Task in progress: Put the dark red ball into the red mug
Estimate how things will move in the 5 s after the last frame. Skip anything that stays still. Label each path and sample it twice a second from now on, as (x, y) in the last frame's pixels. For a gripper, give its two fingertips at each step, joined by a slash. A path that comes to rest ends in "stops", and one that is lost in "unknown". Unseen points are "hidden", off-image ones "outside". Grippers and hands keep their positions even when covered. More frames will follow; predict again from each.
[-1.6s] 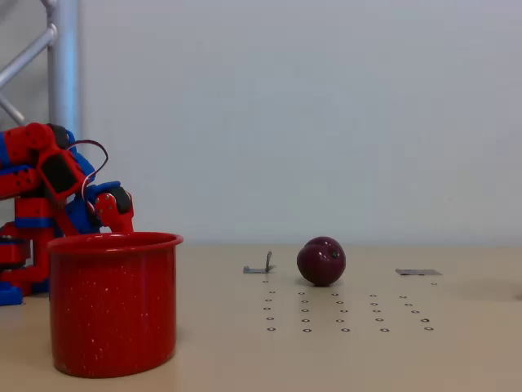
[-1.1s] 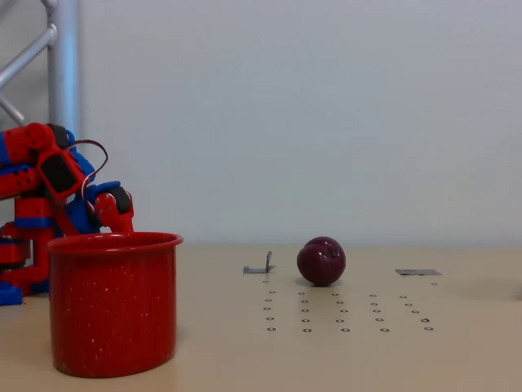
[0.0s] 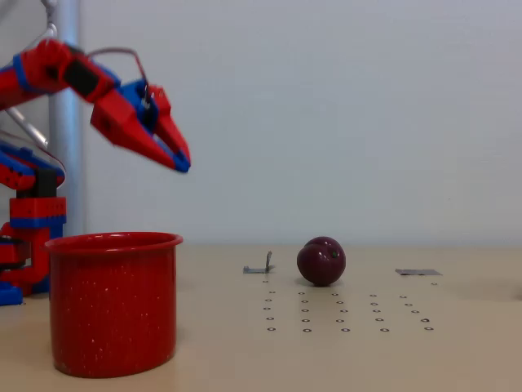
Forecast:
dark red ball: (321, 261) (321, 261) (321, 261) (321, 261) (321, 262) (319, 263) (312, 264) (312, 265) (314, 267) (297, 222) (281, 177)
gripper: (190, 175)/(190, 175) (248, 212)/(265, 203) (333, 200)/(336, 191) (337, 188)/(322, 191) (339, 237)/(321, 237) (346, 250)/(328, 250) (344, 261)/(329, 257) (329, 286)/(323, 275) (331, 287)/(321, 281) (331, 284)/(331, 270) (315, 205)/(330, 190)

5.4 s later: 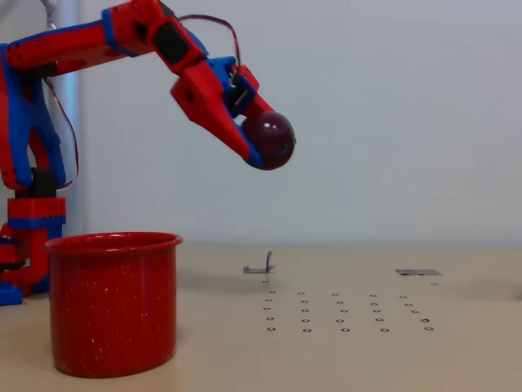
dark red ball: (268, 140) (198, 146) (128, 151) (86, 178) (87, 206) (91, 198) hidden hidden hidden hidden hidden
gripper: (264, 164)/(297, 148) (176, 150)/(233, 133) (100, 178)/(176, 160) (49, 216)/(138, 199) (53, 237)/(145, 219) (59, 232)/(154, 199) (107, 226)/(179, 195) (103, 159)/(103, 159) (103, 187)/(103, 187) (96, 245)/(96, 245) (94, 299)/(94, 299)

